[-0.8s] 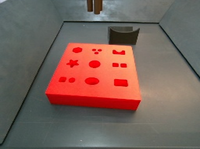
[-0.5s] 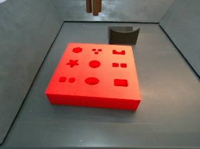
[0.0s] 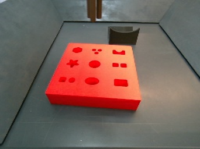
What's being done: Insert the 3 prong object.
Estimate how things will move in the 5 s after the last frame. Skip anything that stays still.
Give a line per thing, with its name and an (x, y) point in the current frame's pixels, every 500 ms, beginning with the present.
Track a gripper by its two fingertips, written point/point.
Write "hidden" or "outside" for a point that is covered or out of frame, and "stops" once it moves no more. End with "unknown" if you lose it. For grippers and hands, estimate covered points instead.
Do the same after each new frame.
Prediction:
brown three-prong peg: (94, 6) (104, 11) (101, 19) (98, 28) (101, 33) (98, 35) (97, 38) (98, 42) (97, 45) (99, 45) (101, 44)
gripper: outside (110, 2)/outside (108, 14)/(96, 11) (104, 29)/(93, 25) (105, 30)/(94, 28) (104, 34)/(93, 31) (102, 34)/(91, 32) (101, 41)/(91, 38) (102, 44)/(92, 41) (103, 44)/(93, 41) (107, 44)/(97, 40)

